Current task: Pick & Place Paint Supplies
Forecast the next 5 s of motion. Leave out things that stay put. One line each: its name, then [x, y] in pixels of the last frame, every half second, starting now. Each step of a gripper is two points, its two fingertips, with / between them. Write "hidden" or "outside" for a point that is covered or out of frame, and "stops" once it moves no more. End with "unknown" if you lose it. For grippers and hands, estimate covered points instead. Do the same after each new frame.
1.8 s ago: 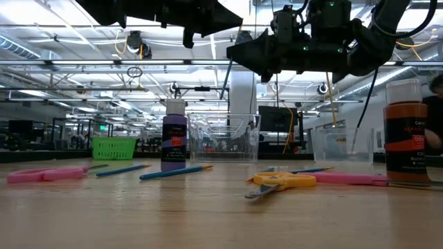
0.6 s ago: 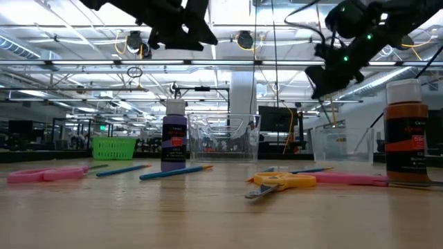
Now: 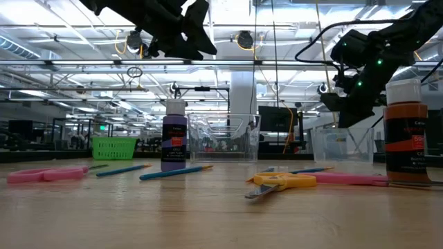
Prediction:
blue paintbrush: [348, 130] [344, 154] stops
blue paintbrush: [123, 170] [123, 170] [123, 170] [123, 170] [123, 170] [123, 170] [110, 168] [142, 150] [210, 83] [243, 63] [243, 64]
thick blue paintbrush: [175, 172] [175, 172] [175, 172] [179, 173] [185, 173] [191, 174] stops
purple paint bottle: [174, 136] [174, 136] [174, 136] [193, 142] [225, 150] [256, 159] [261, 161] [257, 161] stops
pink scissors: [55, 174] [55, 174] [55, 174] [55, 174] [55, 174] [55, 174] [37, 172] [31, 170] stops
dark blue paintbrush: [260, 175] [260, 175] [260, 175] [264, 175] [270, 175] [276, 176] stops
blue paintbrush: [306, 171] [306, 171] [306, 171] [310, 171] [318, 172] [325, 172] [330, 172] stops
robot's left gripper: [204, 57]/[217, 51] [193, 76]/[207, 70] [167, 118]/[184, 112] [130, 144]/[152, 141] [136, 169]/[159, 168] [141, 170]/[154, 169] [152, 168]/[154, 168] [193, 141]/[193, 141] [245, 57]/[245, 57] [263, 31]/[263, 31] [266, 28]/[266, 28]
robot's right gripper: [342, 128]/[345, 128] [329, 116]/[337, 117] [314, 75]/[316, 81] [313, 70]/[313, 75] [314, 62]/[312, 68] [314, 60]/[312, 66] [314, 60]/[312, 66] [314, 61]/[312, 67] [299, 61]/[298, 67] [273, 53]/[271, 63] [247, 51]/[246, 60]

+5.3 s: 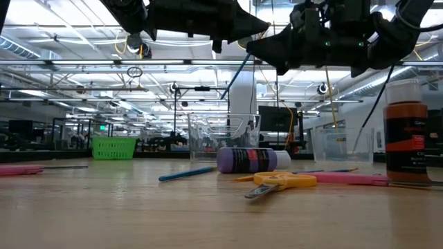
blue paintbrush: [245, 61] [251, 65] [285, 82] [331, 120] [339, 136] [340, 150] [341, 156] stops
thick blue paintbrush: [190, 174] [190, 174] [190, 174] [190, 174] [190, 174] [190, 174] [190, 174] [192, 173] [200, 173] [200, 173] [170, 176]
robot's left gripper: [267, 25]/[267, 25] [257, 27]/[260, 24] [228, 68]/[238, 65] [225, 86]/[234, 85] [224, 86]/[233, 85] [224, 87]/[233, 85] [217, 100]/[228, 94] [215, 136]/[228, 133] [200, 180]/[215, 182] [194, 189]/[196, 189] [189, 157]/[192, 156]
robot's right gripper: [246, 50]/[246, 53] [246, 54]/[246, 54] [286, 82]/[287, 82] [334, 110]/[334, 110] [338, 117]/[343, 118] [324, 98]/[334, 99] [295, 30]/[293, 41] outside outside stops

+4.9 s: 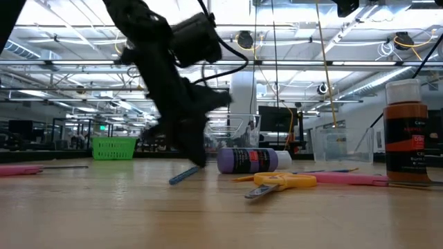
thick blue paintbrush: [187, 174] [101, 187] hidden hidden hidden hidden hidden hidden hidden [52, 194] [146, 98]
robot's left gripper: [194, 170]/[197, 170] [168, 150]/[172, 149] [41, 143]/outside [1, 218]/outside [81, 203]/outside [76, 103]/outside outside outside outside outside [203, 58]/[203, 58]

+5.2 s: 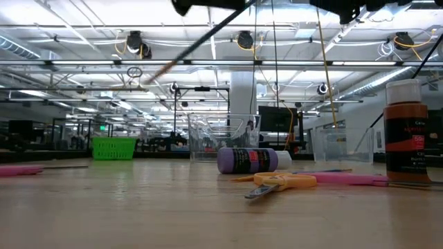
thick blue paintbrush: [202, 40] [218, 39] [233, 39] [236, 39] [235, 40] [258, 55] [315, 92] [345, 130] [349, 148] [348, 154] [348, 154]
robot's left gripper: [243, 5]/[243, 5] [244, 1]/[244, 1] [246, 1]/[246, 1] [246, 4]/[246, 4] [246, 6]/[246, 6] [235, 4]/outside [228, 62]/[236, 57] [227, 68]/[236, 63] [227, 69]/[236, 64] [193, 40]/[187, 32] [64, 46]/[46, 37]
robot's right gripper: outside/[312, 3] [302, 12]/[300, 21] [250, 48]/[251, 57] [231, 41]/[231, 52] [228, 36]/[228, 40] [240, 48]/[240, 49] [323, 86]/[324, 86] [342, 124]/[344, 124] [326, 115]/[338, 117] [302, 75]/[307, 84] [297, 57]/[300, 68]

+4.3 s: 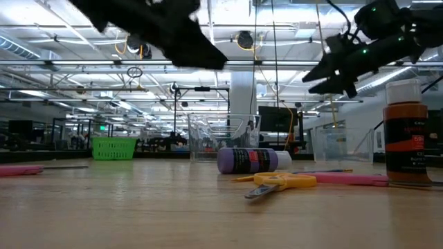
pink scissors: [31, 170] [31, 170] [31, 170] [31, 170] [34, 170] [85, 118] [118, 88] [118, 123] [116, 149] [115, 154] [115, 154]
robot's left gripper: [225, 66]/[229, 59] [96, 26]/[76, 6] [40, 108]/[22, 112] [17, 164]/outside [8, 181]/[5, 182] [78, 122]/[78, 122] [104, 89]/[104, 89] [110, 132]/[111, 132] [100, 139]/[108, 139] [131, 92]/[141, 81] [124, 1]/outside
robot's right gripper: [305, 83]/[312, 92] [299, 64]/[302, 74] [296, 50]/[298, 62] stops

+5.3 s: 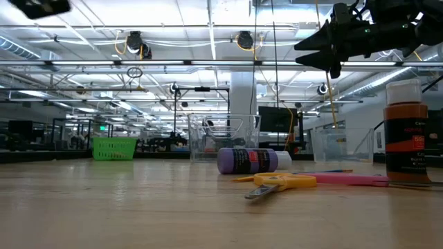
yellow paint bottle: hidden hidden hidden hidden hidden [104, 82] [208, 48] [213, 51] [218, 55] [236, 59] [244, 66]
robot's left gripper: [31, 7]/outside outside outside outside outside [131, 52]/[126, 43] [198, 39]/[200, 34] [203, 39]/[204, 34] [206, 40]/[207, 35] [226, 31]/[233, 21] [228, 43]/[239, 33]
robot's right gripper: [296, 49]/[298, 61] [296, 49]/[298, 61] [296, 49]/[298, 61] [296, 49]/[298, 61] [296, 49]/[298, 61] [295, 45]/[296, 57] [263, 45]/[264, 55] [217, 61]/[219, 70] [213, 64]/[215, 71] [228, 68]/[230, 71] [249, 81]/[250, 83]

